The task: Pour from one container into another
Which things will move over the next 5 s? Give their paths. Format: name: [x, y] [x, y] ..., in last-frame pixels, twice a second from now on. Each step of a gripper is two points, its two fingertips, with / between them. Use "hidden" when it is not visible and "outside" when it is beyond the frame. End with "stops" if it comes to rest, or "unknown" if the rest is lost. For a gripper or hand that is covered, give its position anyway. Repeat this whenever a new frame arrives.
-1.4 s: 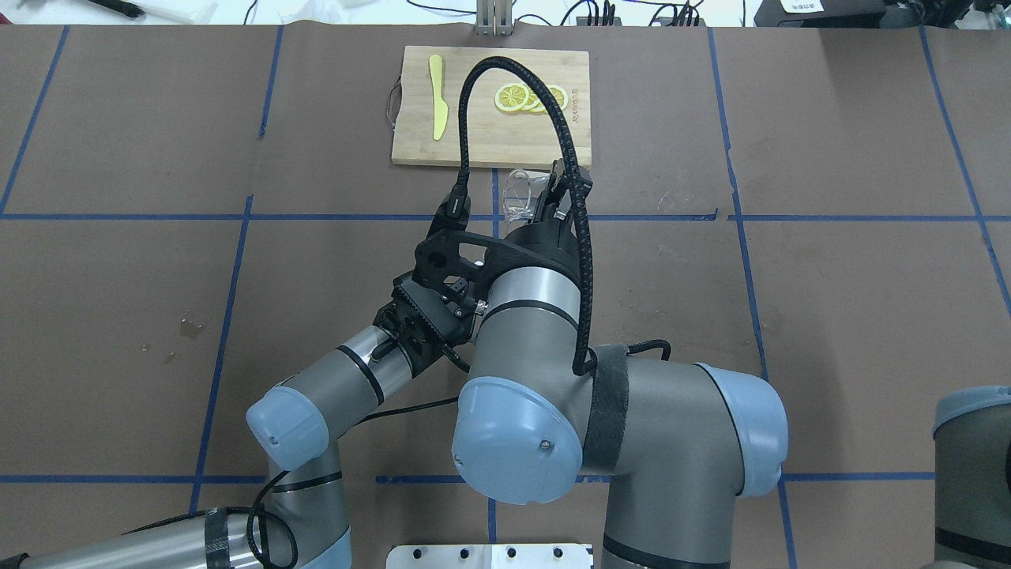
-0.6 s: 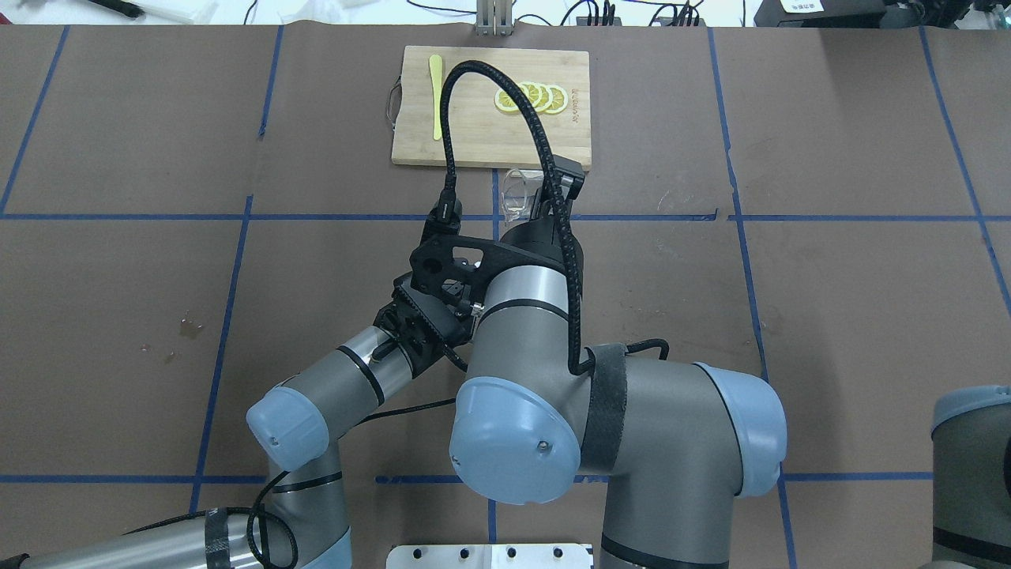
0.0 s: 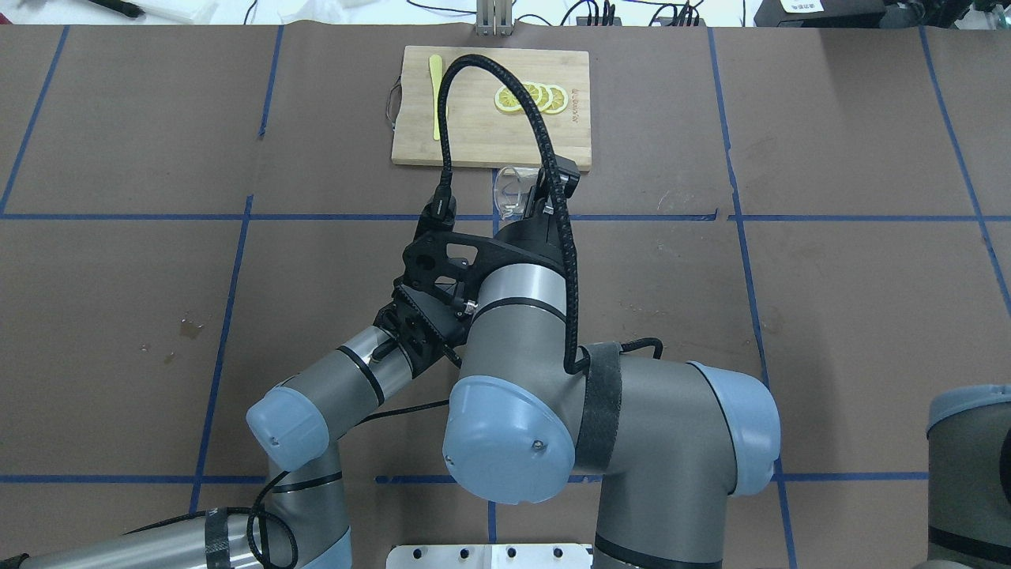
steel jigger: hidden hidden hidden [397, 242] [267, 246] [156, 260] [88, 272] [78, 287] [96, 309] [112, 327] [116, 330]
clear glass measuring cup: [518, 191] hidden hidden hidden hidden hidden hidden hidden hidden [690, 183] [688, 182]
robot's left gripper: [505, 262]/[515, 274] [505, 261]/[515, 272] [491, 247]/[502, 258] [412, 234]/[424, 245] [281, 238]/[294, 248] [173, 248]/[187, 258] [102, 265]/[116, 272] [90, 278]/[104, 283] [109, 303]/[123, 307] [136, 324]/[149, 327] [131, 321]/[144, 324]
robot's right gripper: [532, 197]/[547, 160] [515, 193]/[539, 160] [550, 181]/[589, 158] [607, 163]/[650, 145] [655, 185]/[696, 170] [668, 190]/[708, 175] [669, 188]/[709, 174] [668, 188]/[708, 173] [667, 188]/[707, 173] [662, 192]/[702, 179] [660, 193]/[700, 181]

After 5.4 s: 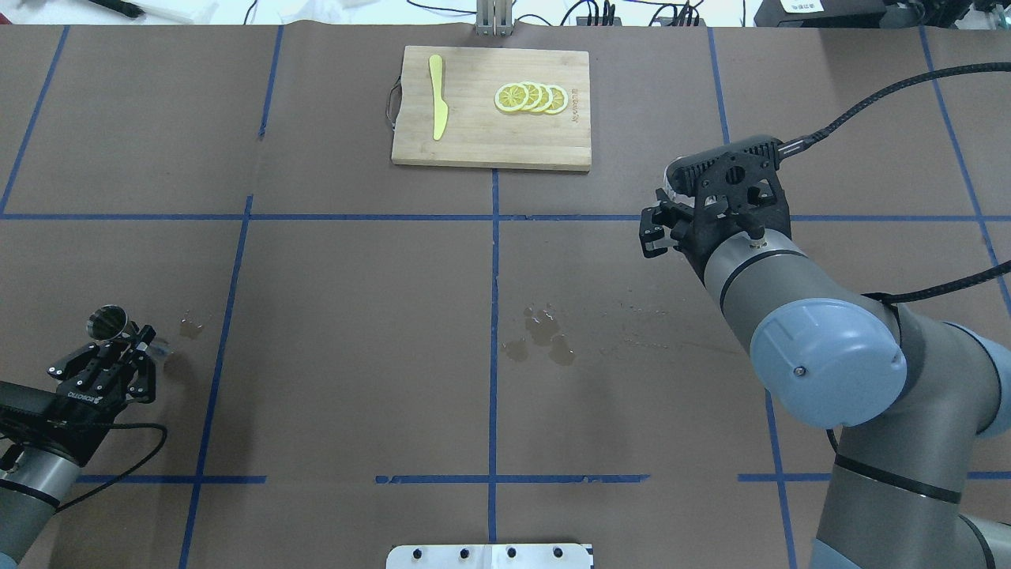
steel jigger: [126, 335] [139, 348] [150, 357] stops
robot's left gripper: [139, 326]/[152, 329] [154, 342]/[167, 345] [163, 350]/[176, 353] [165, 351]/[178, 355] [150, 351]/[188, 361] [135, 351]/[191, 365] [131, 345]/[187, 359] [122, 345]/[178, 361] [116, 347]/[172, 367] [111, 323]/[166, 347] [76, 238]/[136, 264]

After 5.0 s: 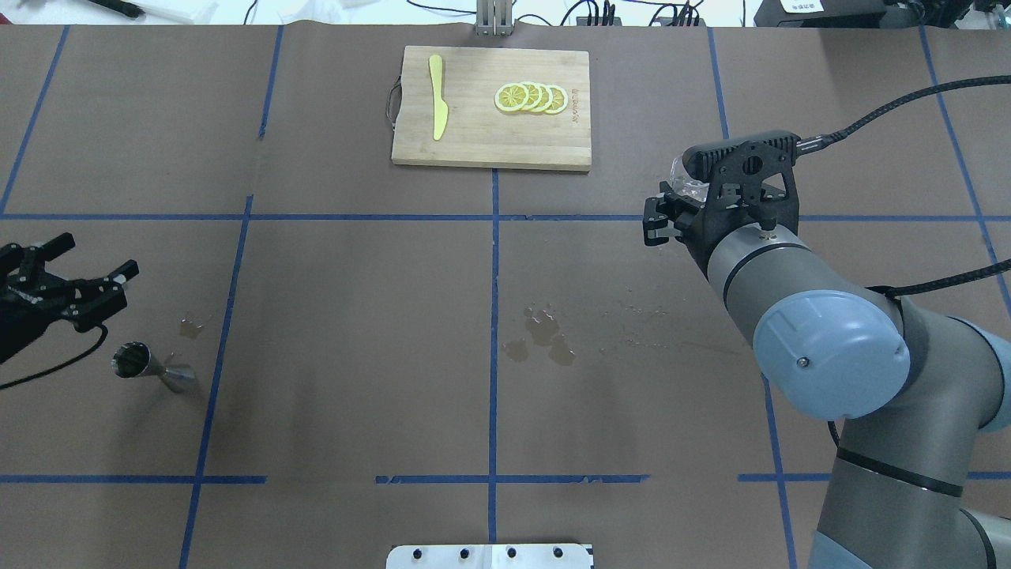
clear glass measuring cup: [692, 175] [702, 191] [710, 234] [745, 274] [756, 286] [765, 295] [775, 305] [787, 314] [789, 324] [791, 332] [789, 336]
robot's left gripper: [76, 236]/[136, 262] [12, 131]/[79, 157] outside outside outside outside outside stops
robot's right gripper: [663, 187]/[704, 179] [673, 202]/[712, 198] [679, 234]/[716, 234] [712, 266]/[745, 266] [730, 281]/[762, 281] [735, 287]/[766, 287] [746, 292]/[776, 292] [755, 300]/[785, 299] [756, 313]/[786, 312] [757, 322]/[787, 321] [755, 325]/[785, 324]

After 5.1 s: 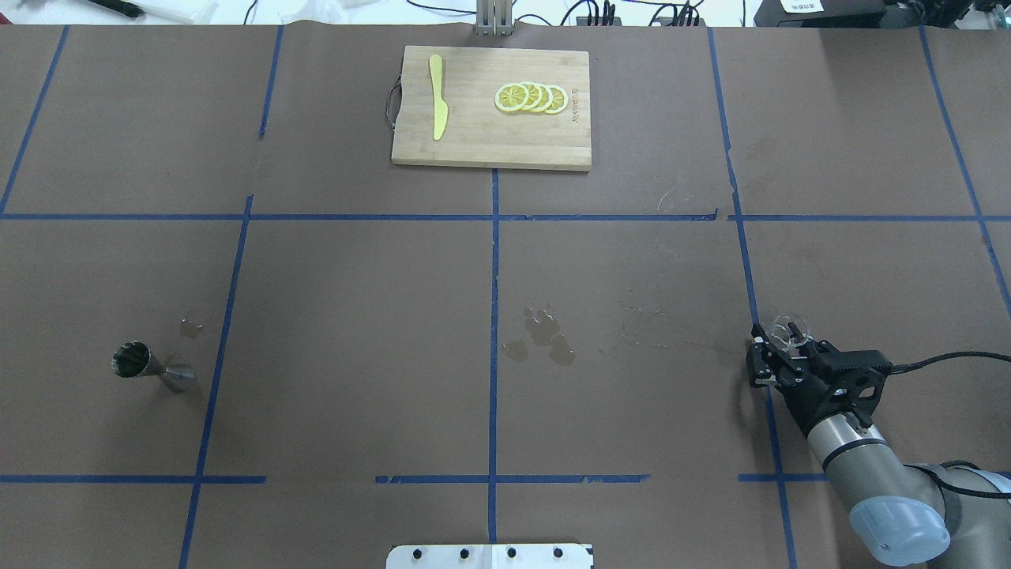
robot's right gripper: [753, 325]/[783, 323] [742, 334]/[794, 331] [743, 341]/[799, 337] [740, 344]/[796, 339] [758, 357]/[816, 350] [795, 389]/[854, 379] [832, 405]/[892, 397] [905, 359]/[965, 352] [993, 289]/outside outside outside

